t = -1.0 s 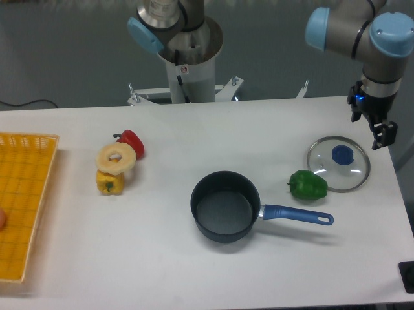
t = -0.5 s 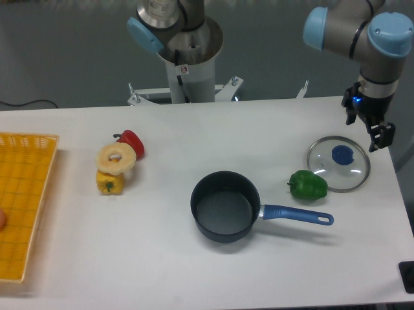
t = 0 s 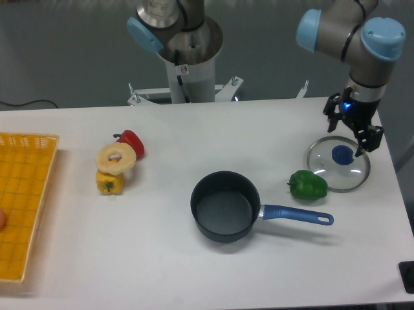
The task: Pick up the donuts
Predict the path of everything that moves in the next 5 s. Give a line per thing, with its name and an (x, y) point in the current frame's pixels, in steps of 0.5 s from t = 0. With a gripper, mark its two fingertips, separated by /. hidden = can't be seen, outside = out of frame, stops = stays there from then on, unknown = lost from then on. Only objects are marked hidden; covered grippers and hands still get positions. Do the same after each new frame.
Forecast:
gripper: (357, 155)/(331, 133) (335, 152)/(305, 133) (269, 170)/(235, 154) (218, 179)/(183, 166) (173, 186)/(142, 171) (148, 180)/(120, 164) (144, 184)/(125, 161) (137, 184)/(120, 159) (130, 180)/(114, 155) (127, 178)/(115, 159) (125, 174)/(118, 163)

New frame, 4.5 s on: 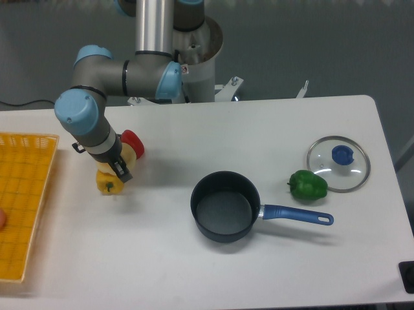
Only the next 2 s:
pale ring donut: (116, 158) (120, 158) (123, 158) (134, 160) (171, 167)
gripper: (127, 178)/(115, 159) (125, 174)/(118, 163) (126, 173)/(119, 162) (142, 171)/(133, 160) (189, 179)/(180, 170)

